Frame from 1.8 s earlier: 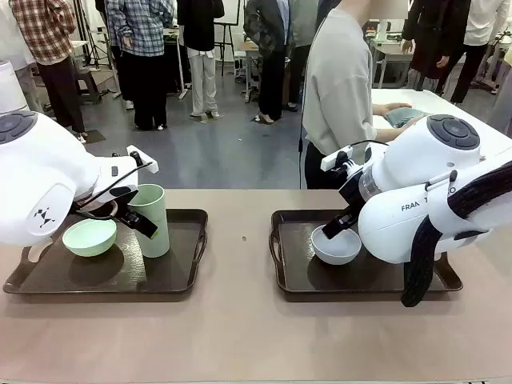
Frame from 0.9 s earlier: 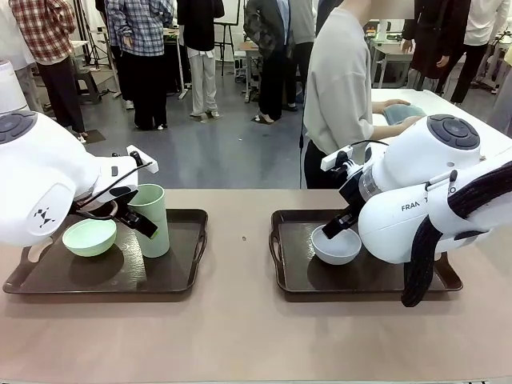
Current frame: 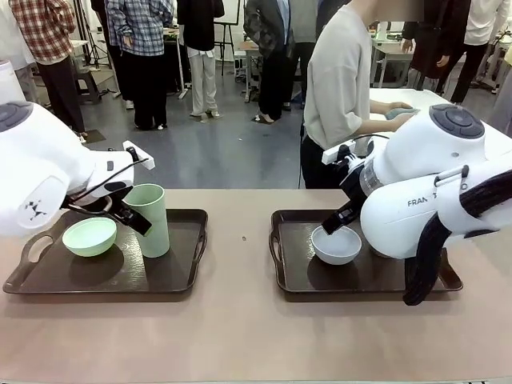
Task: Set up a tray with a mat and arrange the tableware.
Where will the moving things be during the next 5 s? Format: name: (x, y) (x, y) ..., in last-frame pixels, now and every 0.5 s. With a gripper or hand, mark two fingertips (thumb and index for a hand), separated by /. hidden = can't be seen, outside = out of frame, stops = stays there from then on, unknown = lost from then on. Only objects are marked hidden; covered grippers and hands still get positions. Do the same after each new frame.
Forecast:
light blue cloth: (406, 118) (402, 124) (387, 130) (355, 138) (336, 150) (337, 160) (341, 170) (343, 170) (346, 171) (343, 166) (337, 160)
hand on the left: (414, 114)/(421, 118) (399, 119)/(404, 127) (374, 123)/(376, 134) (336, 128)/(334, 139) (312, 136)/(307, 147) (310, 147)/(305, 157) (311, 157)/(306, 164) (313, 158)/(307, 165) (314, 158)/(309, 165) (313, 150)/(309, 158) (312, 140)/(309, 149)
hand on the right: (399, 107)/(412, 107) (394, 112)/(407, 112) (379, 116)/(391, 115) (357, 122)/(366, 123) (351, 135)/(358, 139) (356, 148)/(364, 153) (366, 158)/(372, 163) (369, 159)/(375, 164) (371, 160)/(378, 164) (366, 159)/(374, 164) (360, 157)/(367, 164)
robot's left gripper: (145, 233)/(119, 215) (119, 242)/(89, 223) (122, 244)/(91, 228) (120, 236)/(91, 226) (89, 198)/(74, 210) (13, 190)/(3, 214) outside stops
robot's right gripper: (356, 213)/(328, 230) (385, 231)/(346, 244) (398, 252)/(356, 262) (406, 247)/(364, 248) (469, 229)/(442, 205) outside/(508, 207) outside outside stops

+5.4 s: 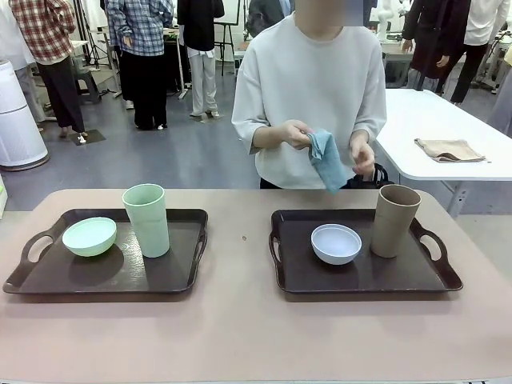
light blue cloth: (326, 159) (322, 160) (319, 161) (318, 160) (316, 160) (318, 163) (321, 163) (320, 162) (320, 164) (327, 166) (333, 169)
hand on the left: (312, 131)/(310, 142) (324, 128)/(321, 137) (331, 127)/(328, 134) (331, 128)/(329, 135) (331, 129)/(330, 135) (331, 131)/(331, 137) (330, 133)/(329, 139) (327, 132)/(326, 138) (321, 131)/(316, 139) stops
hand on the right: (355, 157)/(354, 169) (338, 136)/(342, 146) (328, 123)/(335, 133) (329, 124)/(335, 134) (330, 125)/(336, 134) (332, 128)/(339, 136) (337, 133)/(342, 140) (334, 132)/(341, 140) (328, 132)/(328, 143) (333, 132)/(333, 143) (338, 132)/(338, 142)
robot's left gripper: outside (3, 196)/outside (60, 148)/(37, 165) (148, 143)/(110, 153) (187, 141)/(147, 152) (191, 144)/(150, 156) (282, 179)/(239, 189) (302, 190)/(261, 196) (309, 194)/(268, 199) (308, 197)/(267, 202) (316, 216)/(276, 216)
robot's right gripper: outside outside (510, 195)/outside (490, 175)/(496, 177) (485, 179)/(490, 182) (479, 178)/(486, 183) (454, 186)/(460, 200) (432, 201)/(450, 219) (438, 203)/(459, 222) (435, 204)/(456, 223) (419, 207)/(437, 229)

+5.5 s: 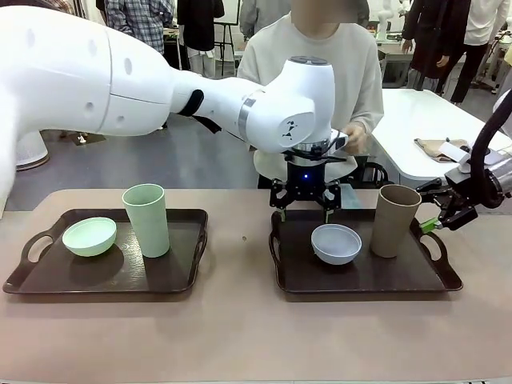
pale lavender bowl: (336, 244) (336, 244) (336, 244) (336, 244) (336, 244) (334, 238) (332, 227) (325, 184) (323, 155) stops
tall brown cup: (394, 221) (393, 221) (392, 221) (390, 221) (388, 220) (394, 211) (403, 197) (424, 160) (438, 134) stops
light blue cloth: (340, 171) (339, 171) (339, 170) (337, 171) (334, 172) (334, 172) (335, 170) (338, 151) (333, 136) (332, 156) (344, 192)
hand on the left: (324, 134)/(322, 141) (322, 132)/(320, 139) (321, 130)/(319, 137) (319, 129)/(318, 137) (316, 130)/(314, 138) (311, 130)/(309, 137) (304, 128)/(303, 136) (278, 107)/(280, 111) (263, 88)/(267, 91) (267, 119)/(273, 126) (274, 172)/(283, 185)
hand on the right: (343, 132)/(342, 142) (343, 127)/(343, 137) (343, 123)/(343, 132) (343, 124)/(342, 133) (341, 125)/(340, 134) (339, 125)/(339, 134) (338, 127)/(340, 135) (377, 105)/(376, 112) (405, 84)/(400, 92) (414, 122)/(409, 130) (433, 180)/(431, 190)
robot's left gripper: (324, 220)/(286, 219) (325, 219)/(288, 217) (325, 227)/(289, 226) (335, 237)/(298, 238) (324, 252)/(318, 252) (321, 252)/(319, 252) (318, 243)/(316, 243) (297, 188)/(295, 188) (298, 151)/(296, 151) (296, 159)/(294, 159) (296, 159)/(294, 159)
robot's right gripper: (407, 209)/(423, 229) (395, 215)/(412, 234) (386, 219)/(403, 238) (375, 225)/(391, 243) (377, 234)/(379, 237) (377, 235)/(378, 236) (379, 219)/(394, 235) (403, 171)/(422, 190) (411, 143)/(435, 164) stops

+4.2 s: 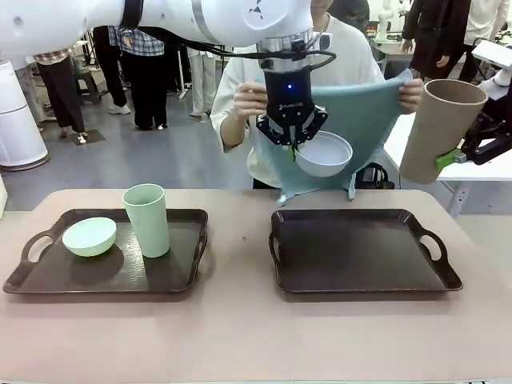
pale lavender bowl: (323, 154) (323, 155) (323, 155) (323, 155) (323, 154) (323, 154) (323, 154) (323, 154) (323, 162) (324, 186) (324, 215)
tall brown cup: (440, 130) (440, 131) (440, 131) (440, 131) (440, 130) (440, 130) (440, 130) (440, 130) (439, 133) (426, 158) (410, 187)
light blue cloth: (328, 134) (335, 171) (358, 204) (364, 238) (362, 262) stops
hand on the left: (262, 85)/(267, 88) (270, 143)/(277, 152) (278, 185)/(286, 198) (282, 247)/(285, 262) (274, 235)/(262, 255) (274, 213)/(265, 225) (274, 190)/(268, 196) (258, 188)/(253, 194) stops
hand on the right: (406, 81)/(400, 89) (419, 150)/(414, 158) (452, 184)/(452, 200) (477, 250)/(490, 253) (442, 240)/(458, 258) (415, 212)/(426, 222) (373, 187)/(379, 193) (353, 187)/(358, 194) (358, 189)/(363, 196) (356, 188)/(361, 196) (345, 184)/(351, 190)
robot's left gripper: (297, 157)/(295, 157) (296, 159)/(294, 159) (296, 159)/(294, 159) (296, 159)/(294, 159) (296, 159)/(294, 159) (296, 159)/(294, 159) (296, 159)/(294, 159) (296, 159)/(294, 159) (296, 159)/(294, 160) (300, 192)/(299, 192) (300, 218)/(298, 218)
robot's right gripper: (411, 144)/(435, 164) (411, 144)/(435, 164) (411, 144)/(435, 164) (411, 144)/(435, 164) (411, 144)/(435, 164) (411, 144)/(435, 164) (411, 144)/(435, 164) (411, 144)/(435, 164) (411, 144)/(435, 164) (400, 174)/(421, 193) (391, 197)/(411, 214)

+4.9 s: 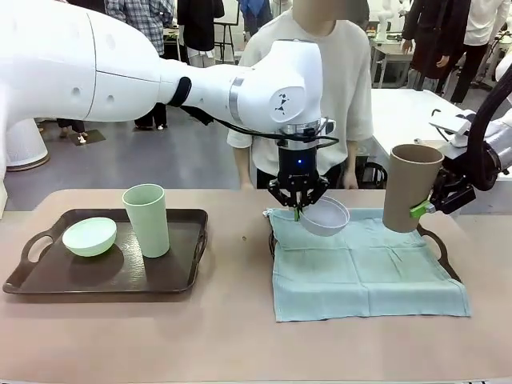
pale lavender bowl: (324, 215) (325, 212) (329, 221) (333, 230) (330, 232) (327, 235) stops
tall brown cup: (410, 187) (410, 186) (405, 198) (399, 210) (397, 217) (396, 222) (394, 227) stops
beige cloth: (449, 150) (449, 150) (449, 150) (449, 150) (449, 150) (449, 150) (438, 150) (418, 145) (404, 133) (395, 126) (361, 130)
hand on the left: (254, 190)/(249, 198) (270, 189)/(265, 197) (342, 166)/(338, 174) (415, 144)/(411, 150) (435, 148)/(436, 154) (448, 148)/(449, 156) (439, 148)/(440, 158) (418, 145)/(423, 154) (405, 125)/(410, 134) (395, 110)/(394, 120) (351, 112)/(349, 121)
hand on the right: (346, 187)/(351, 194) (345, 169)/(348, 176) (371, 144)/(377, 148) (397, 120)/(406, 119) (399, 125)/(407, 128) (410, 130)/(418, 135) (406, 132)/(416, 137) (392, 131)/(401, 130) (384, 116)/(395, 112) (383, 103)/(397, 102) (364, 107)/(375, 109)
robot's left gripper: (300, 218)/(298, 219) (301, 215)/(299, 216) (312, 225)/(310, 226) (311, 236)/(309, 236) (309, 235)/(307, 236) (308, 240)/(302, 240) (321, 235)/(286, 237) (313, 228)/(285, 229) (306, 208)/(277, 209) (276, 190)/(245, 188) (233, 171)/(202, 168)
robot's right gripper: (391, 197)/(411, 214) (392, 196)/(411, 214) (386, 203)/(404, 223) (382, 215)/(399, 235) (380, 224)/(397, 245) (378, 228)/(395, 249) (378, 226)/(398, 250) (384, 224)/(401, 247) (413, 222)/(427, 240) (447, 205)/(452, 214) (479, 164)/(465, 175)

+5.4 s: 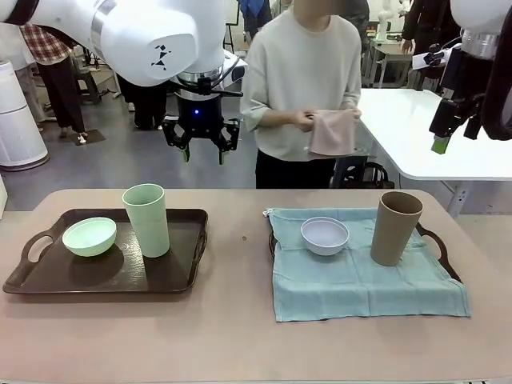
beige cloth: (333, 133) (266, 134) (211, 138) (183, 140) (154, 143) (134, 146) (122, 151) (118, 153) (120, 150) (125, 142) (128, 139)
hand on the left: (315, 113)/(314, 122) (248, 110)/(243, 118) (195, 114)/(192, 121) (168, 113)/(163, 119) (140, 112)/(133, 118) (112, 116)/(102, 120) (92, 121)/(80, 125) (86, 122)/(74, 127) (90, 118)/(78, 122) (98, 108)/(87, 112) (109, 98)/(101, 102)
hand on the right: (349, 110)/(357, 114) (294, 114)/(290, 122) (233, 118)/(233, 123) (209, 120)/(207, 129) (185, 122)/(181, 134) (171, 126)/(165, 136) (161, 131)/(156, 138) (159, 133)/(153, 140) (164, 133)/(158, 141) (171, 134)/(166, 143) (175, 135)/(172, 144)
robot's left gripper: (220, 161)/(188, 158) (223, 164)/(191, 161) (223, 163)/(191, 160) (216, 162)/(185, 162) (147, 160)/(115, 166) (69, 169)/(36, 176) (61, 171)/(28, 180) (24, 155)/outside outside outside outside
robot's right gripper: (469, 138)/(439, 151) (471, 141)/(445, 155) (472, 141)/(446, 155) (487, 145)/(458, 157) outside/(496, 178) outside outside outside outside outside outside

